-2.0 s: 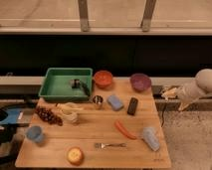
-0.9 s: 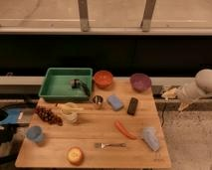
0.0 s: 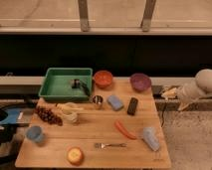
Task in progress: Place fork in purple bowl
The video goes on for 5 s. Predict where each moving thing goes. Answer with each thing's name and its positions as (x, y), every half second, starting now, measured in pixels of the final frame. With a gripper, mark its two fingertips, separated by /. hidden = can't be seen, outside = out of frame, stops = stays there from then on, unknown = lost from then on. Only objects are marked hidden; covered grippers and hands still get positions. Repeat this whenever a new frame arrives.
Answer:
robot's right gripper: (165, 96)/(182, 109) (153, 98)/(170, 107) (135, 106)/(154, 109) (120, 116)/(139, 113) (118, 121)/(137, 116) (110, 125)/(127, 117) (98, 131)/(114, 120) (95, 138)/(110, 126) (94, 140)/(109, 127) (91, 143)/(105, 130) (90, 145)/(104, 133)

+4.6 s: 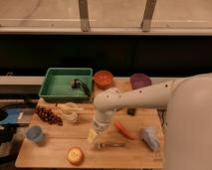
metal fork: (110, 146) (110, 146) (110, 146) (110, 146) (110, 146) (110, 146) (110, 146) (111, 146) (110, 146) (107, 146) (105, 146)
robot's right gripper: (91, 143)/(105, 131) (90, 146)/(104, 134) (89, 150)/(104, 138) (88, 152)/(103, 140) (87, 152)/(102, 141) (88, 152)/(104, 141) (88, 152)/(104, 141) (89, 151)/(106, 140) (93, 152)/(102, 146) (95, 149)/(97, 148) (92, 150)/(100, 145)

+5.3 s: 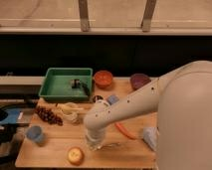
metal fork: (105, 146) (105, 146) (105, 146) (105, 146) (105, 146) (102, 146) (98, 146) stops
red and yellow apple: (75, 156) (75, 156) (74, 156) (72, 156) (70, 155) stops
robot's right gripper: (88, 153)/(102, 142) (85, 156)/(100, 144) (83, 157)/(98, 145) (83, 158)/(97, 145) (82, 158)/(95, 146) (87, 152)/(90, 150) (89, 152)/(90, 151) (91, 152)/(99, 146) (88, 153)/(104, 142) (91, 150)/(107, 142) (91, 147)/(108, 140)

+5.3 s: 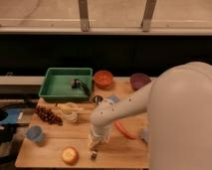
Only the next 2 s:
robot's right gripper: (90, 146)/(107, 140) (93, 145)/(106, 141) (99, 143)/(100, 143) stops

